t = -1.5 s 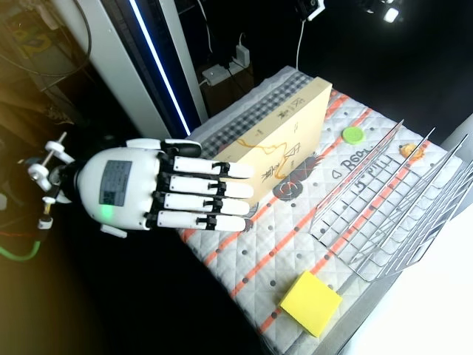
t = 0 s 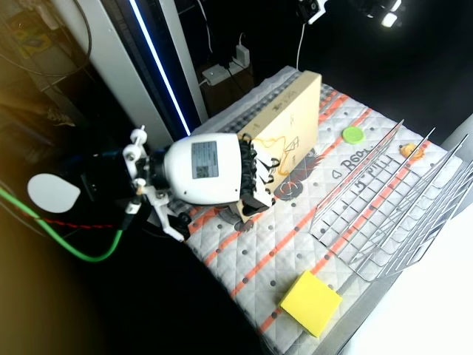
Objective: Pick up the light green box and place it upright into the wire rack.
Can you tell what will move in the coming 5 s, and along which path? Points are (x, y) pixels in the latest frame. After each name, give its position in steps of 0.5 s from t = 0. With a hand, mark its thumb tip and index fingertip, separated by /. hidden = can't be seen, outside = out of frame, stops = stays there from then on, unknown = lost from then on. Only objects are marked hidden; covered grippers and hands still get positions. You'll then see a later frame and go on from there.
pale cardboard box with printed characters: (276, 144) (297, 128) (317, 112) (346, 119) (349, 101) (356, 104) (365, 121) (369, 132) (370, 139) (372, 164) (374, 171)
white five-fingered robot hand: (238, 150)/(275, 163) (248, 136)/(297, 151) (259, 122)/(319, 138) (302, 132)/(356, 148) (304, 102)/(364, 117) (309, 104)/(372, 118) (317, 124)/(379, 138) (329, 137)/(384, 150) (332, 143)/(384, 156) (318, 133)/(429, 136) (278, 125)/(378, 129)

